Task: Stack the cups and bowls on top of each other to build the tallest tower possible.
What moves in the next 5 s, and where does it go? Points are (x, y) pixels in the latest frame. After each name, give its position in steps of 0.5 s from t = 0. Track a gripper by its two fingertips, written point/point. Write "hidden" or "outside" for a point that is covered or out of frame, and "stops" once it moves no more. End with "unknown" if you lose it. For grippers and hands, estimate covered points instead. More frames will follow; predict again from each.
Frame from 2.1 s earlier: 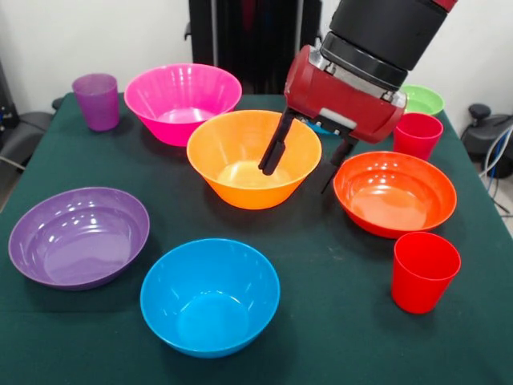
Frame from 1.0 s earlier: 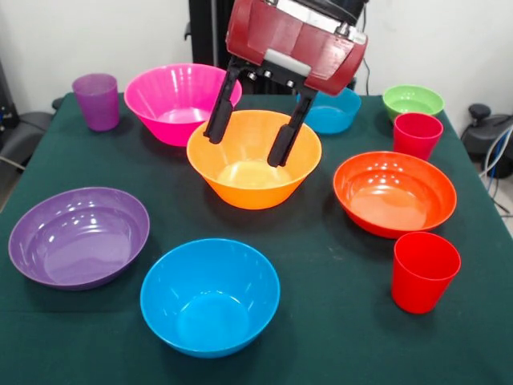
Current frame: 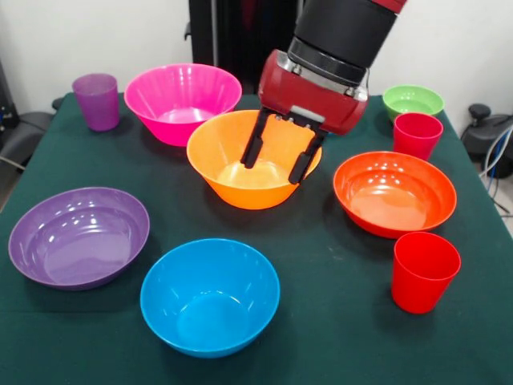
gripper: (294, 180)/(260, 168) (308, 168)/(278, 158) (305, 156)/(278, 146) (293, 164)/(269, 155) (294, 162)/(270, 153) (299, 133)/(274, 122) (308, 108)/(282, 97) (340, 117)/(313, 108) (361, 120)/(335, 112) (369, 118)/(344, 111) (347, 126)/(322, 118)

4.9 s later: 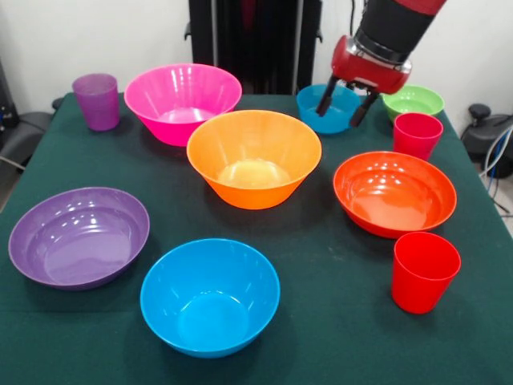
gripper: (353, 124)/(328, 116) (329, 131)/(305, 122) (311, 146)/(287, 137) (304, 160)/(281, 151) (307, 158)/(283, 150) (317, 147)/(292, 138) (323, 143)/(297, 134) (323, 148)/(298, 139) (325, 154)/(301, 145) (333, 156)/(308, 147) (336, 156)/(311, 147)

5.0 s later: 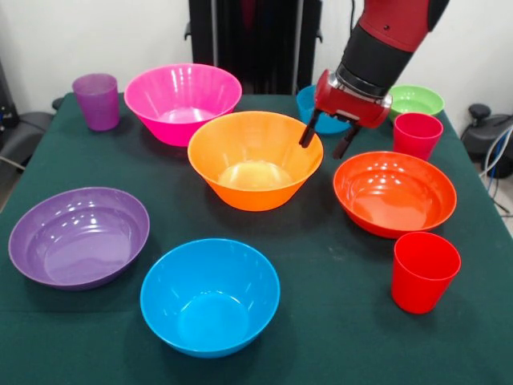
large orange bowl: (255, 160) (255, 160) (255, 160) (250, 159) (247, 149) (253, 134) (251, 119) (227, 109) (200, 127) (222, 140) (253, 167)
gripper: (336, 156)/(311, 147) (335, 157)/(311, 148) (324, 160)/(301, 152) (304, 154)/(301, 153) (302, 150)/(302, 150) (312, 133)/(312, 133) (324, 121)/(324, 121) (303, 112)/(303, 112) (281, 126)/(281, 126) (307, 140)/(307, 140) (345, 160)/(345, 160)

